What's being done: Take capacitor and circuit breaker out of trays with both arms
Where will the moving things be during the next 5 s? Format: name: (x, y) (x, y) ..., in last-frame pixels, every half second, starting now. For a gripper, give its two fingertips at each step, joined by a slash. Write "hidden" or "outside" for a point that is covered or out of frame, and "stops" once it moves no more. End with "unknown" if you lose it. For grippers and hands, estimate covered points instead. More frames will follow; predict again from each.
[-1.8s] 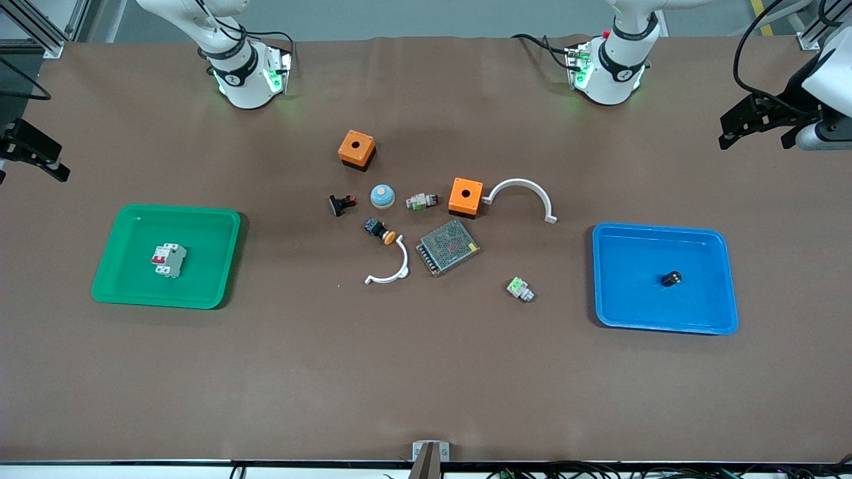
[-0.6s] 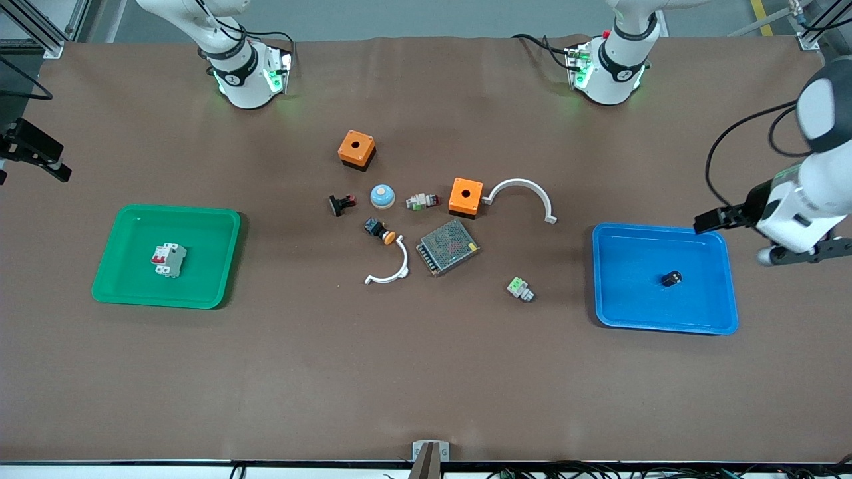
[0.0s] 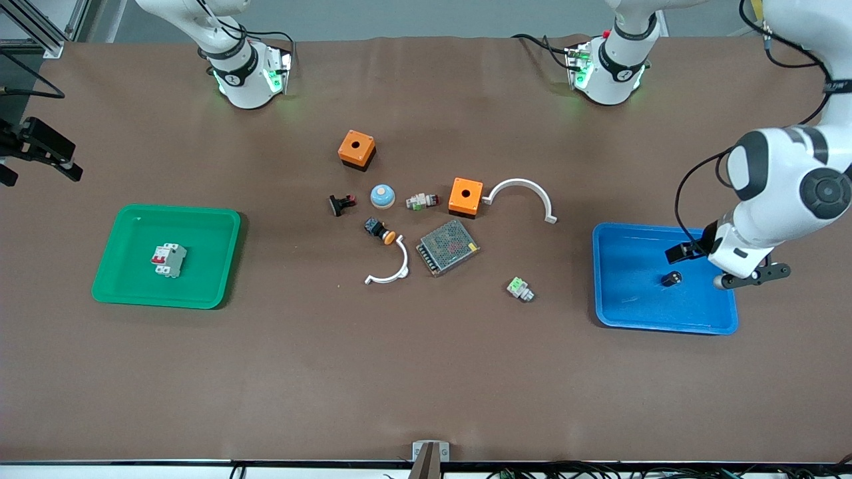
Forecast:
small black capacitor: (671, 278) (671, 278) (671, 278) (671, 278) (671, 279) (631, 266) (566, 249) (511, 237) (495, 233) stops
white and red circuit breaker: (168, 259) (168, 259) (168, 259) (168, 259) (168, 259) (168, 259) (168, 259) (168, 259) (168, 259) (171, 259) (208, 258)
robot's left gripper: (670, 260)/(707, 252) (664, 279)/(693, 271) (664, 284)/(688, 277) (667, 283)/(681, 278) (669, 283)/(681, 280) (644, 274)/(657, 272) (565, 252)/(578, 250) (509, 238)/(521, 234) (493, 235)/(504, 231) (488, 238)/(505, 231) (502, 260)/(535, 245)
robot's right gripper: (18, 181)/(78, 176) (46, 195)/(101, 190) (48, 218)/(99, 217) (79, 238)/(122, 240) (106, 238)/(144, 237) (125, 249)/(159, 250) (139, 256)/(171, 258) (150, 257)/(178, 258) (156, 259)/(174, 260) stops

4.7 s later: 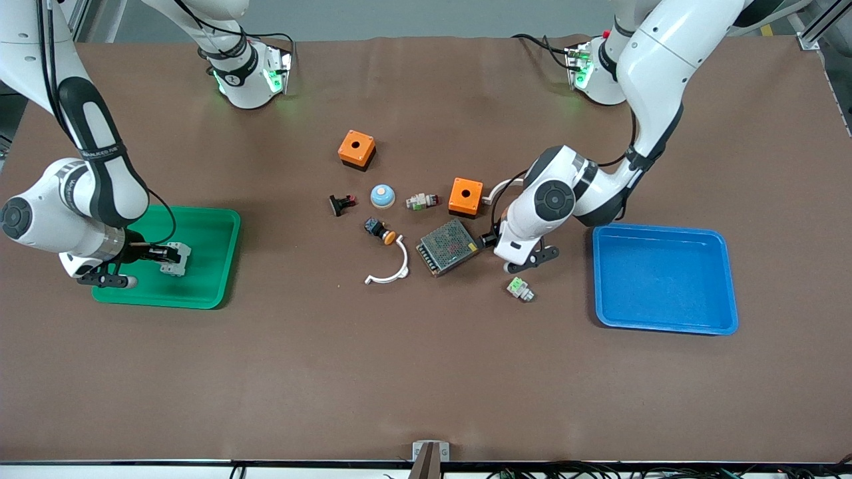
white and red circuit breaker: (173, 258) (226, 258) (279, 257) (323, 259) (334, 268) (340, 270) stops
robot's left gripper: (484, 244)/(509, 234) (532, 277)/(567, 259) (616, 302)/(655, 284) (689, 267)/(740, 254) (732, 214)/(790, 204) (742, 177)/(795, 169) (716, 166)/(770, 162) (711, 157)/(766, 154) (707, 155)/(762, 152) stops
robot's right gripper: (164, 258)/(177, 258) (167, 260)/(181, 261) (273, 247)/(289, 250) (321, 254)/(336, 257) (327, 264)/(341, 267) (333, 266)/(347, 269) (335, 269)/(350, 271) (298, 262)/(336, 269) (161, 208)/(209, 212) (56, 174)/(109, 171) outside/(49, 163)

